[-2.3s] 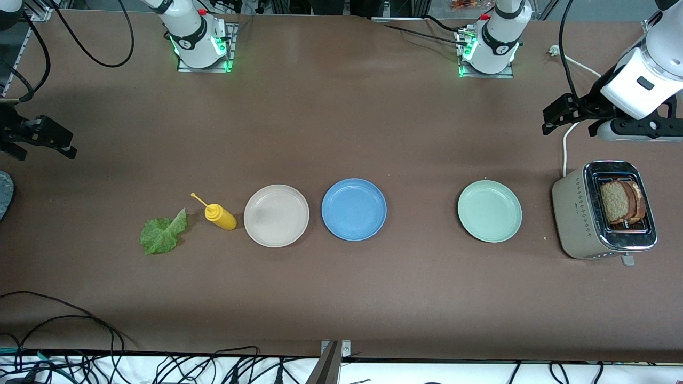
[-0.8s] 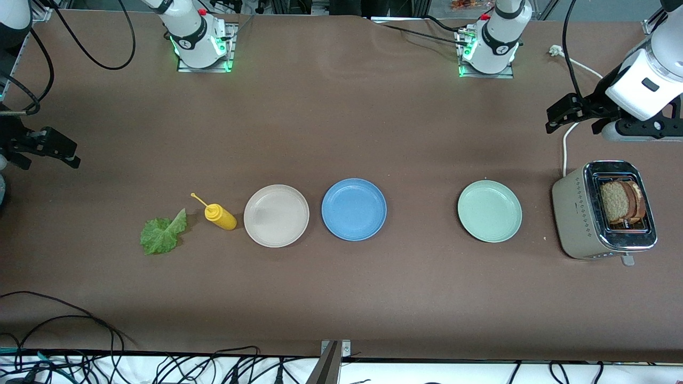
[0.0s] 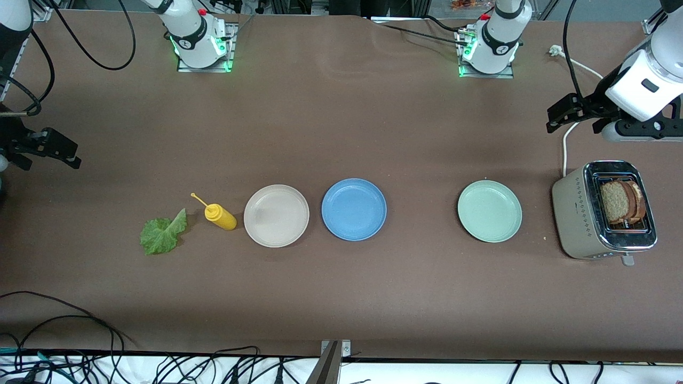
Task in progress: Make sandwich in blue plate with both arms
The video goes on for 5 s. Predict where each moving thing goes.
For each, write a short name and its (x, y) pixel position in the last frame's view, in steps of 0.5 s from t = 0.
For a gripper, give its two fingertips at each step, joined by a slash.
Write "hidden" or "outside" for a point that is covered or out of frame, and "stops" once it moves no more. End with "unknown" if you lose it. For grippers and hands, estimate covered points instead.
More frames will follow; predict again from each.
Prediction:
robot's left gripper: (550, 128)/(593, 129) (568, 140)/(610, 138) (591, 164)/(635, 164) (597, 182)/(642, 184) (604, 191)/(645, 193) (606, 195)/(645, 197) (601, 196)/(634, 198) (604, 196)/(636, 198) (606, 196)/(639, 199) (610, 198)/(640, 200) (616, 199)/(625, 200)

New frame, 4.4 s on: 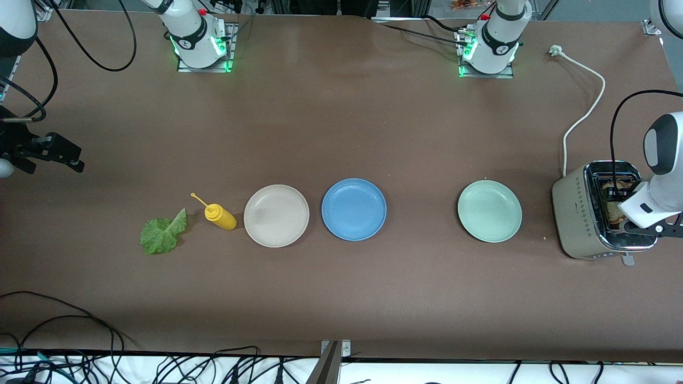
toast slice: (616, 203) (616, 203) (616, 203) (616, 196) (594, 182) (534, 175) (475, 177) (421, 191) (367, 205) (351, 204) (348, 203)
robot's left gripper: (611, 198)/(641, 199) (615, 199)/(626, 200) (618, 199)/(622, 199) (615, 192)/(619, 193) (599, 180)/(603, 181) (552, 161)/(556, 162) (491, 149)/(494, 151) (420, 172)/(422, 174) (374, 198)/(376, 199) (358, 200)/(360, 201) (359, 199)/(361, 200)

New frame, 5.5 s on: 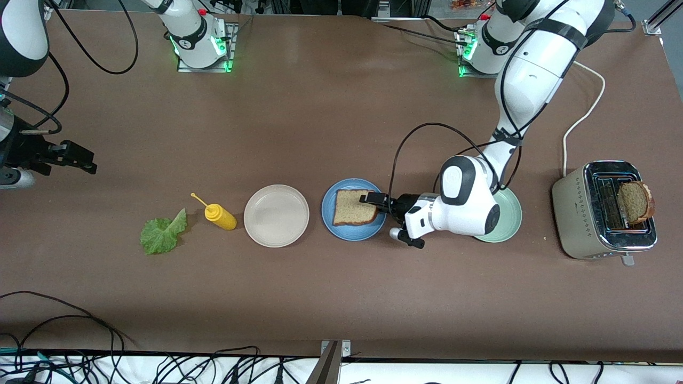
robot's left gripper: (361, 199)/(376, 207) (388, 197)/(407, 211) (429, 197)/(452, 215) (479, 184)/(508, 205) (521, 149)/(558, 171) (554, 127)/(596, 145) (562, 117)/(604, 134) (556, 116)/(599, 128) (550, 115)/(594, 125) stops
robot's right gripper: (49, 172)/(92, 171) (58, 172)/(100, 169) (74, 182)/(114, 178) (81, 206)/(119, 201) (86, 226)/(120, 222) (117, 245)/(148, 239) (128, 252)/(158, 245) (138, 243)/(166, 237) (146, 242)/(165, 237) (152, 242)/(153, 241) (149, 242)/(150, 242)

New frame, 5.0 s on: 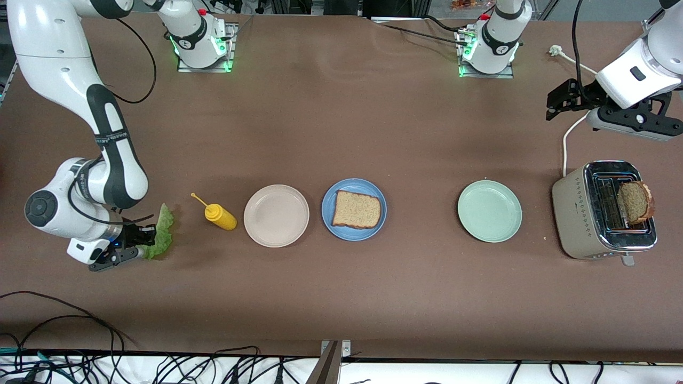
green lettuce leaf: (157, 234) (145, 223) (133, 203) (142, 182) (186, 176) (235, 179) (276, 180) (324, 186) (348, 196) (356, 201) (356, 207)
robot's right gripper: (150, 242)/(150, 242) (138, 231)/(139, 231) (125, 211)/(126, 211) (130, 191)/(131, 191) (175, 183)/(176, 183) (219, 188)/(220, 188) (263, 186)/(264, 186) (310, 189)/(311, 190) (333, 199)/(333, 200) (345, 202)/(346, 203) (345, 209)/(346, 210)

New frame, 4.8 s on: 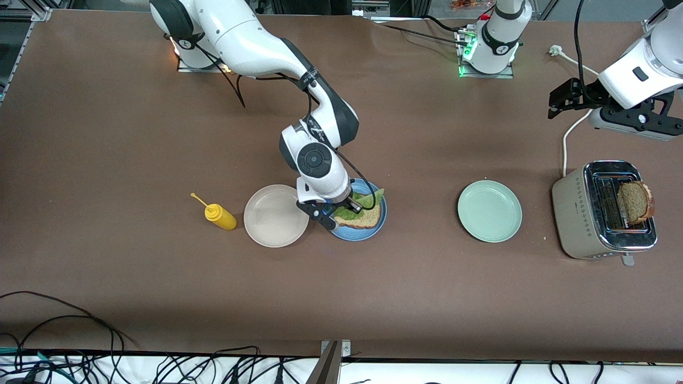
robot's right gripper: (347, 206)/(347, 206) (341, 212)/(345, 215) (323, 206)/(344, 219) (308, 200)/(336, 212) (249, 200)/(283, 205) (201, 196)/(236, 191) (185, 196)/(218, 176) (156, 205)/(182, 177) (137, 209)/(153, 178) (128, 217)/(135, 183) (140, 223)/(140, 191)

